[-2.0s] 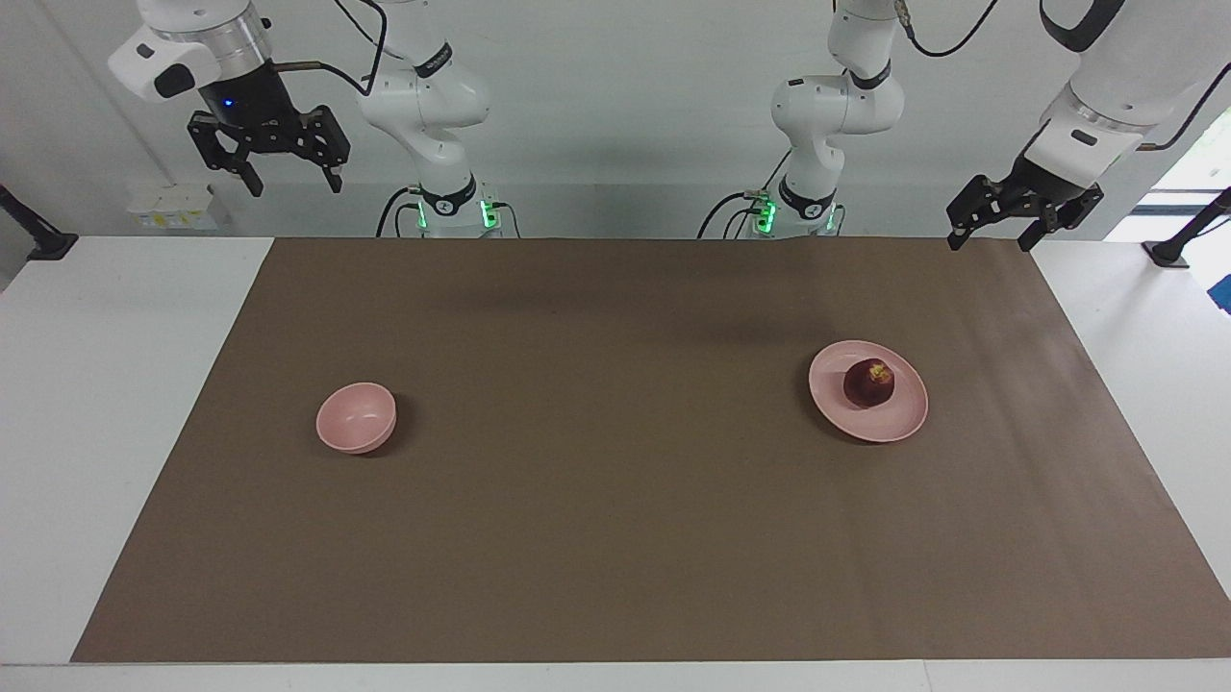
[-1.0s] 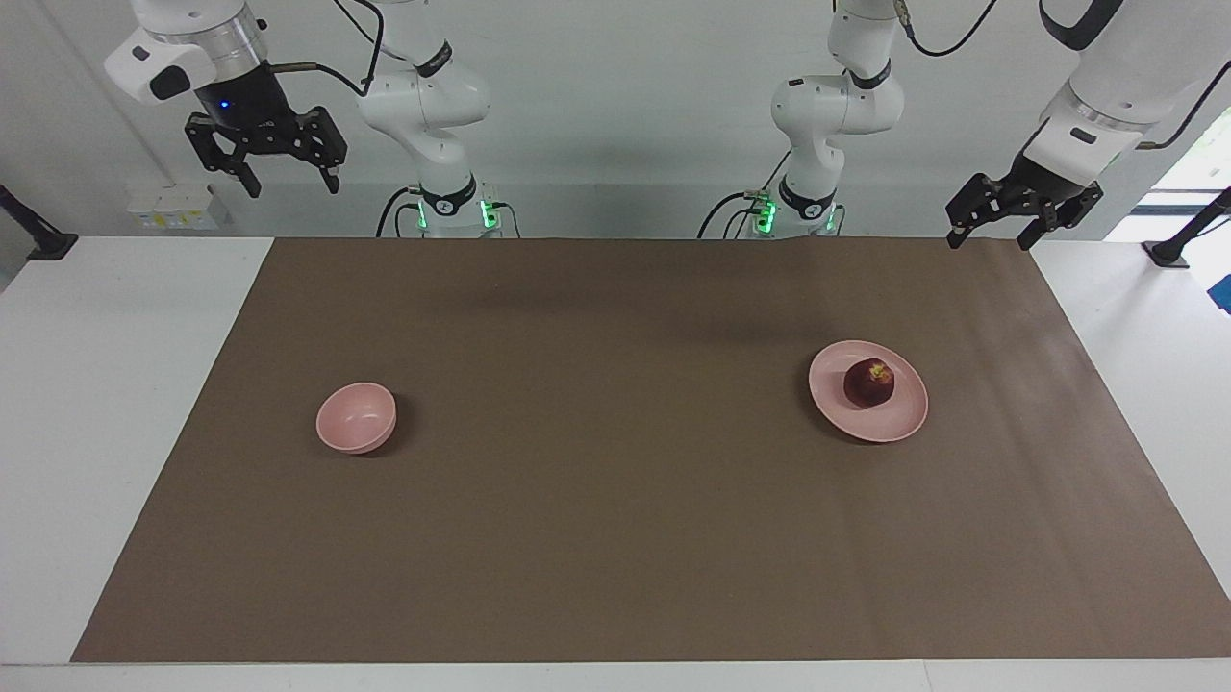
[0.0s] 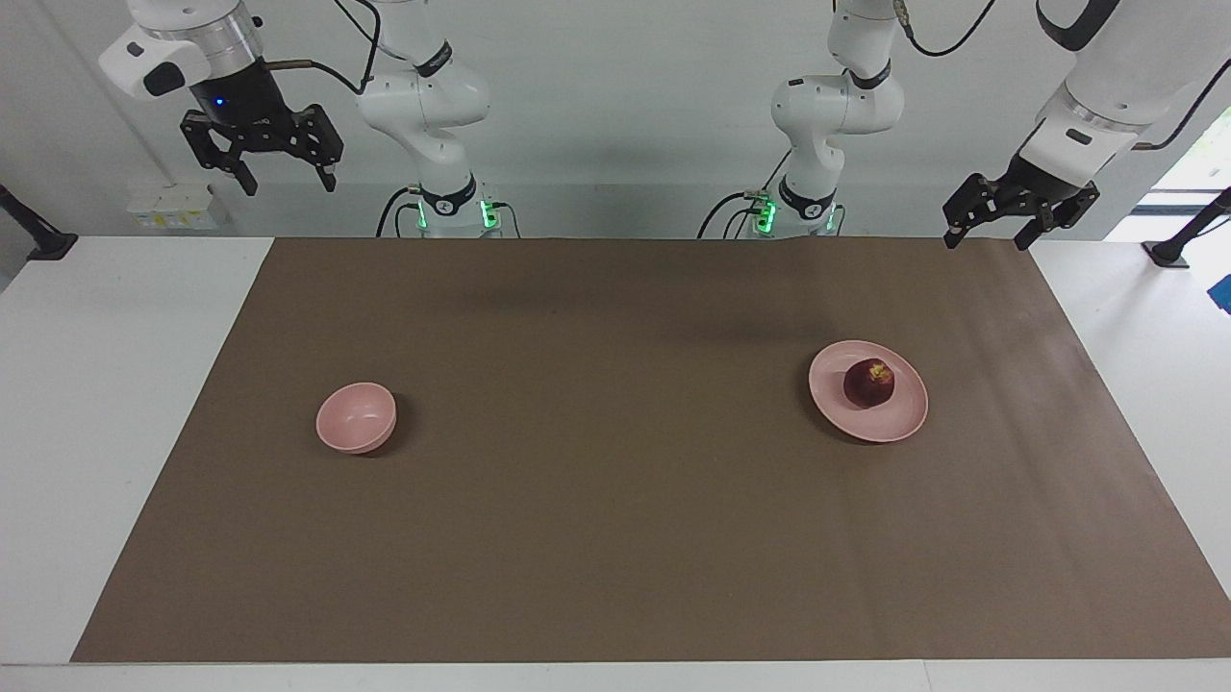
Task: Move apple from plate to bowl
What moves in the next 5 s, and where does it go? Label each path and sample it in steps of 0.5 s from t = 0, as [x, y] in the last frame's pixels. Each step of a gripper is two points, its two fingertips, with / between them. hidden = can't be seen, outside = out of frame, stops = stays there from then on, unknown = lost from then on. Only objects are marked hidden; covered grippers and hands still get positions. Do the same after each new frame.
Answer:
dark red apple: [869, 383] [869, 383] [869, 383] [869, 383] [869, 383] [869, 383] [869, 383] [873, 373] [830, 373] [785, 359] [771, 342]
robot's left gripper: [953, 243]/[1019, 244] [940, 250]/[1003, 251] [935, 289]/[996, 289] [925, 311]/[982, 310] [897, 347]/[951, 346] [849, 392]/[900, 390] [848, 386]/[897, 384] [855, 377]/[894, 375] [813, 378]/[846, 370] [772, 367]/[798, 355] [764, 351]/[785, 336]

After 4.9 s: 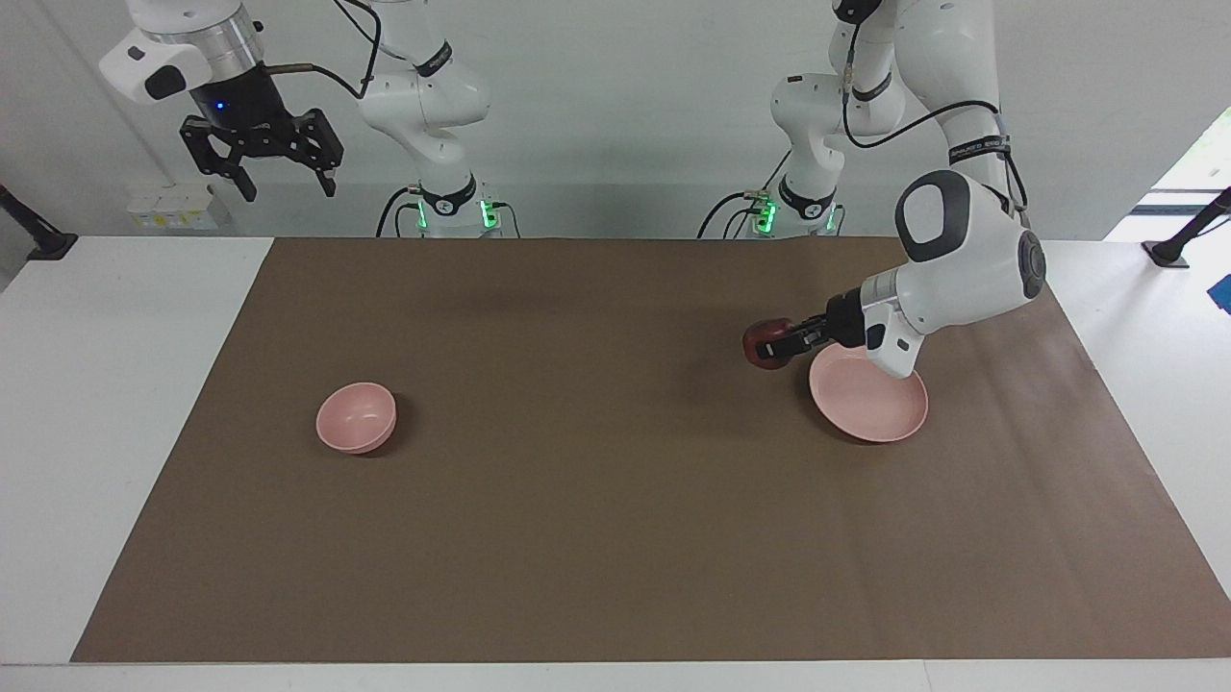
dark red apple: [769, 344] [781, 329] [760, 306] [729, 277] [685, 243] [615, 212] [587, 206] [560, 200] [560, 200] [560, 200] [554, 209]
robot's left gripper: [762, 352]/[784, 339] [777, 340]/[793, 320] [753, 319]/[767, 295] [725, 290]/[740, 267] [680, 253]/[697, 233] [607, 227]/[625, 202] [575, 214]/[592, 187] [556, 210]/[572, 182] [556, 210]/[571, 181] [555, 210]/[571, 181] [578, 230]/[607, 203]
robot's right gripper: [255, 197]/[329, 193] [329, 259]/[391, 242] [426, 280]/[467, 253] [481, 258]/[510, 224] [514, 233]/[538, 195] [550, 227]/[575, 191] [554, 222]/[578, 188] [561, 220]/[586, 187] [565, 218]/[588, 188] [566, 217]/[588, 191] [552, 229]/[579, 207]

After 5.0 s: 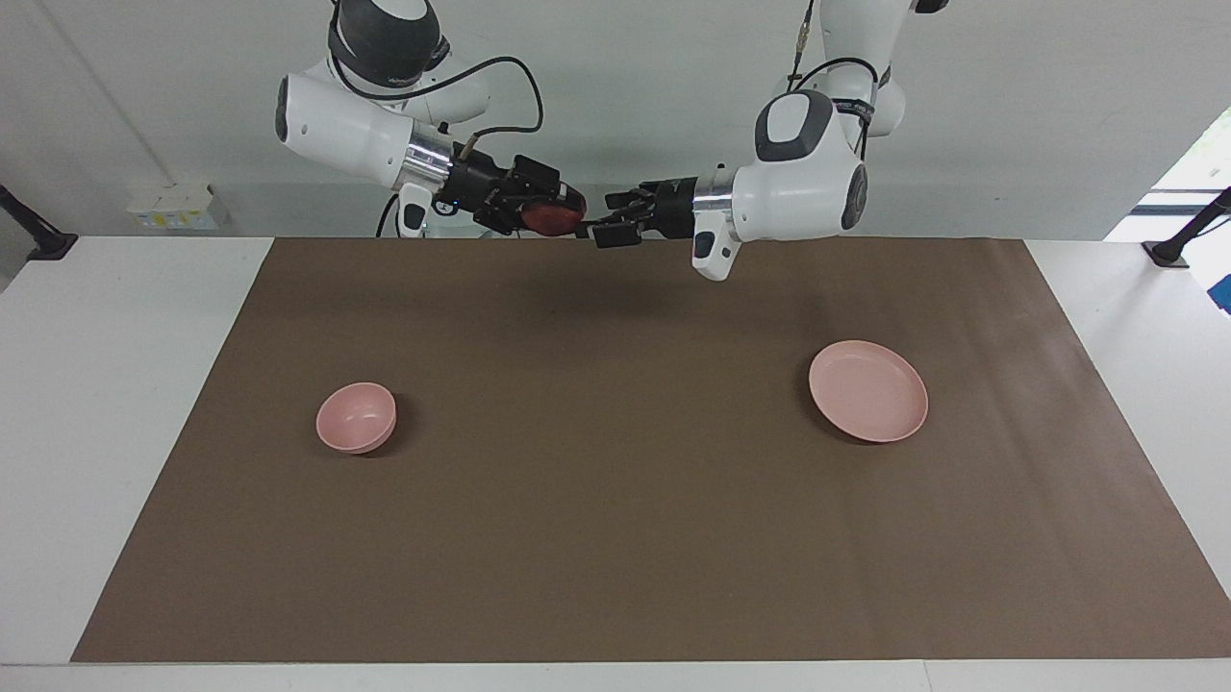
dark red apple: [554, 210] [479, 263] [399, 353] [347, 382] [346, 400] [345, 400] [347, 403] [351, 405] [351, 407] [350, 412] [349, 419]
robot's left gripper: [580, 230]/[608, 204] [662, 281]/[690, 255] [761, 327]/[791, 297] [799, 334]/[830, 307] [870, 341]/[895, 314] [953, 331]/[994, 321] [965, 288]/[1026, 288] [969, 257]/[1034, 259] [947, 248]/[1015, 251] [954, 241]/[1022, 242] [964, 241]/[1032, 241]
robot's right gripper: [550, 230]/[578, 208] [469, 279]/[508, 266] [371, 366]/[423, 358] [316, 393]/[370, 387] [314, 409]/[367, 405] [314, 409]/[366, 405] [319, 413]/[371, 409] stops

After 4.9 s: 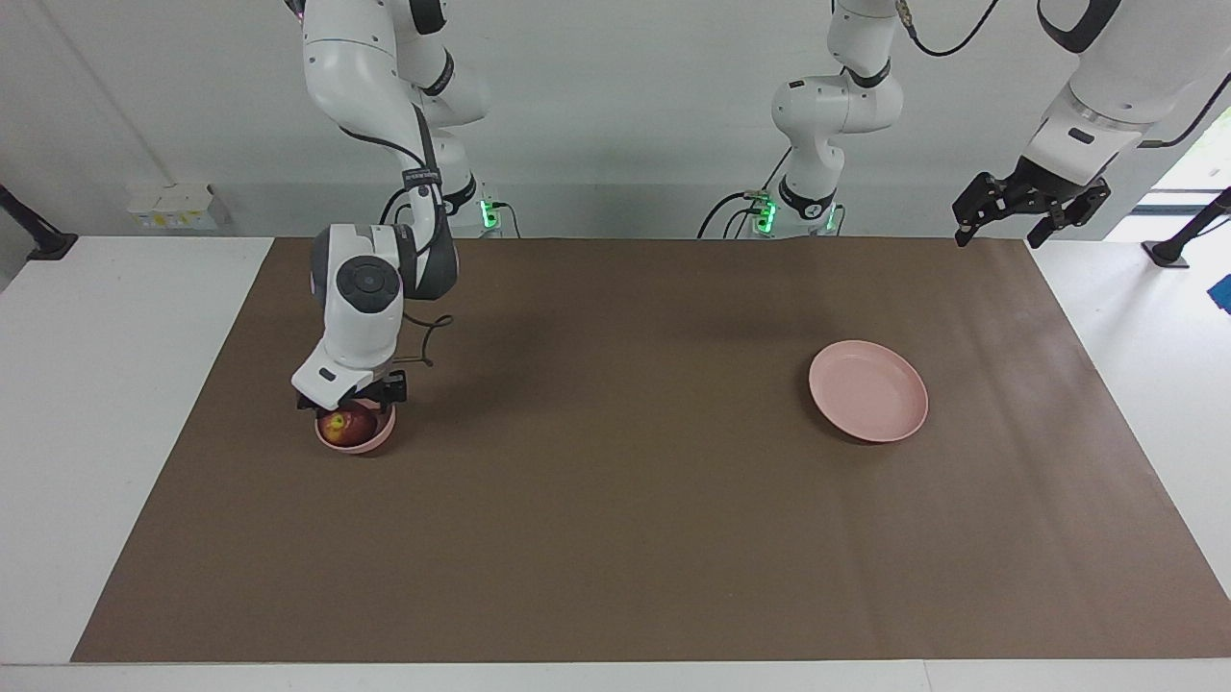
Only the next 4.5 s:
robot's right gripper: [319, 412]/[378, 409] [319, 389]/[381, 388] [314, 320]/[378, 316] [287, 235]/[355, 229] [280, 204]/[351, 198] [263, 220]/[336, 213] stops

